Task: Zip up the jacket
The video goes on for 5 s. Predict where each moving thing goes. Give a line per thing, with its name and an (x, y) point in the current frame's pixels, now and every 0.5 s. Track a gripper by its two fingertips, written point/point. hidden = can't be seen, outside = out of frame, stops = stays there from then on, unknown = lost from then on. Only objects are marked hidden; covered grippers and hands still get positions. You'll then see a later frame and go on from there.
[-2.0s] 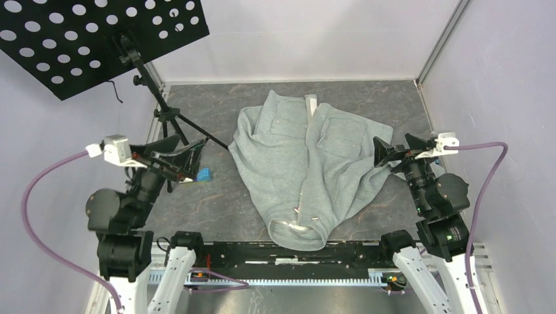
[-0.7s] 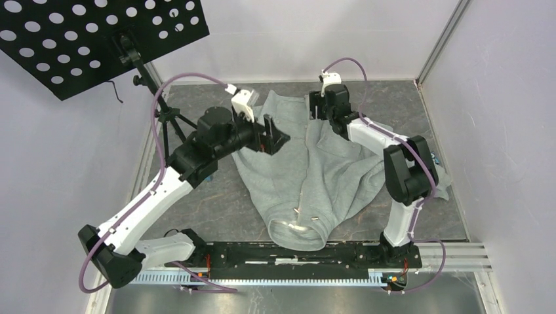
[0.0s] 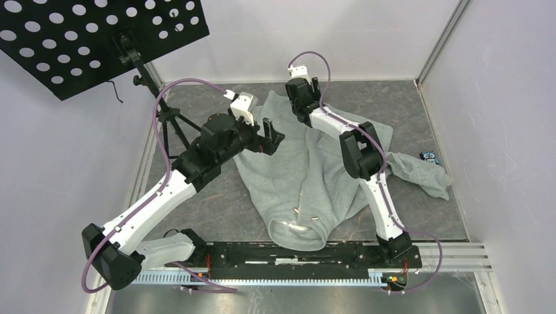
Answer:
robot's left gripper: (261, 126)/(283, 134) (261, 127)/(283, 135) (260, 127)/(282, 134) (253, 132)/(274, 134) (251, 131)/(262, 127) (260, 116)/(271, 114) (267, 121)/(275, 118) (270, 127)/(278, 125) stops
robot's right gripper: (302, 95)/(318, 92) (311, 102)/(316, 100) (307, 99)/(307, 99) (286, 116)/(286, 116) (281, 128)/(281, 128) (281, 129)/(281, 129) (281, 128)/(281, 128) (282, 128)/(282, 128) (282, 127)/(282, 127) (282, 127)/(282, 127) (285, 129)/(286, 129)

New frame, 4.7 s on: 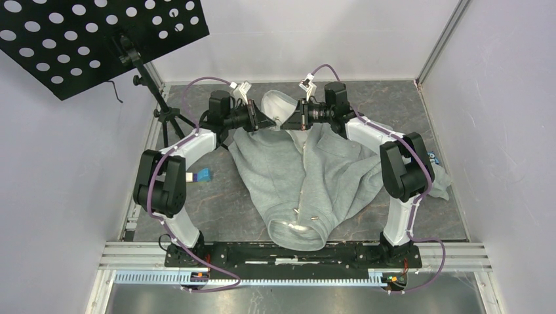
robot's left gripper: (275, 124)/(275, 124) (271, 128)/(271, 128) (269, 128)/(269, 128) (269, 128)/(269, 128) (270, 128)/(270, 128) (270, 128)/(270, 128) (270, 128)/(270, 128) (271, 127)/(271, 127) (273, 131)/(273, 131) (281, 139)/(281, 139) (277, 144)/(277, 144)
robot's right gripper: (282, 127)/(282, 127) (290, 124)/(296, 122) (325, 104)/(337, 106) (319, 101)/(333, 103) (321, 107)/(326, 108) (319, 107)/(329, 108) (322, 107)/(329, 108) (321, 103)/(321, 103) (312, 114)/(312, 114) (294, 139)/(294, 139) (294, 139)/(294, 139)

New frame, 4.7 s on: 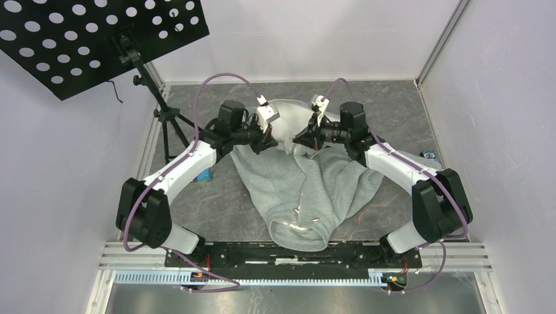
robot's left gripper: (278, 143)/(278, 143) (277, 143)/(277, 143) (277, 143)/(277, 143) (277, 143)/(277, 143) (277, 142)/(277, 142) (278, 143)/(278, 143) (273, 136)/(279, 143) (261, 142)/(271, 144) (278, 138)/(286, 142) stops
robot's right gripper: (294, 139)/(294, 139) (293, 140)/(293, 140) (291, 140)/(291, 140) (291, 141)/(291, 141) (289, 141)/(289, 141) (286, 139)/(286, 139) (283, 136)/(283, 136) stops

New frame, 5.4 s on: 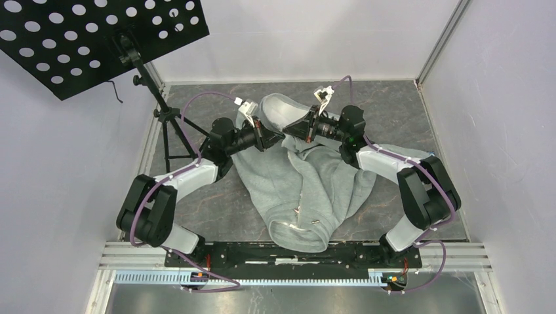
grey zip-up jacket: (307, 166) (306, 165) (307, 159) (309, 148) (310, 153) stops
robot's left gripper: (285, 136)/(285, 136) (283, 138)/(283, 138) (293, 157)/(293, 157) (293, 176)/(296, 176) (308, 137)/(313, 138) (331, 145)/(337, 146) (297, 134)/(308, 143) (305, 113)/(312, 116) (314, 112)/(322, 117) (317, 119)/(321, 122) (317, 119)/(319, 121)
robot's right gripper: (283, 129)/(283, 129) (279, 113)/(279, 113) (307, 83)/(307, 83) (321, 63)/(321, 63) (319, 72)/(319, 72) (322, 68)/(322, 68) (318, 74)/(318, 74) stops

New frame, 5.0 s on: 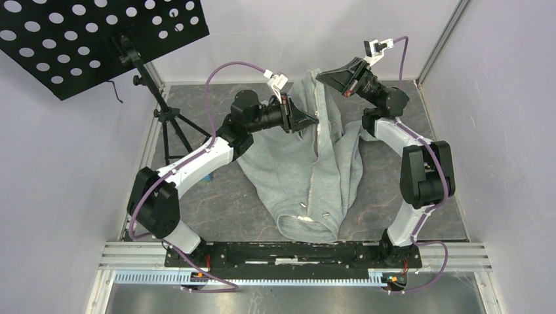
robot's left gripper: (316, 119)/(319, 121) (315, 119)/(316, 119) (314, 120)/(314, 120) (302, 148)/(302, 148) (295, 192)/(295, 192) (304, 129)/(322, 136) (316, 118)/(327, 122) (305, 116)/(305, 116) (298, 115)/(298, 115) stops
robot's right gripper: (317, 75)/(317, 75) (317, 75)/(317, 75) (318, 71)/(318, 71) (321, 55)/(321, 55) (331, 60)/(331, 60) (324, 75)/(324, 75) (318, 78)/(318, 78) (330, 83)/(343, 82) (318, 152)/(329, 147) (307, 153)/(318, 145) (305, 150)/(313, 145)

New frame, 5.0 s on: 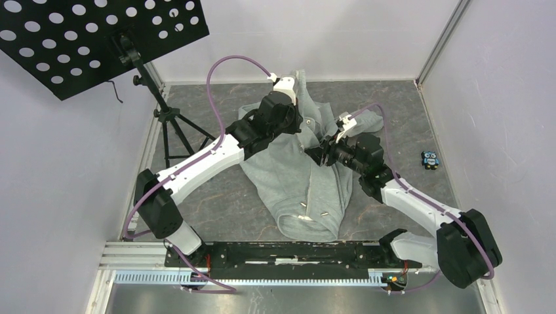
robot's left gripper: (300, 118)/(300, 118) (300, 118)/(300, 118) (294, 116)/(294, 116) (296, 120)/(296, 120) (297, 117)/(297, 117) (297, 117)/(297, 117) (297, 117)/(297, 117) (298, 118)/(298, 118) (298, 119)/(298, 119) (297, 114)/(297, 114) (269, 126)/(293, 129)
robot's right gripper: (305, 150)/(313, 145) (309, 138)/(309, 138) (308, 138)/(308, 138) (311, 145)/(311, 145) (304, 145)/(320, 134) (303, 149)/(316, 139) (295, 155)/(305, 151) (297, 149)/(302, 148) (295, 141)/(295, 141) (292, 135)/(292, 135) (309, 132)/(309, 132)

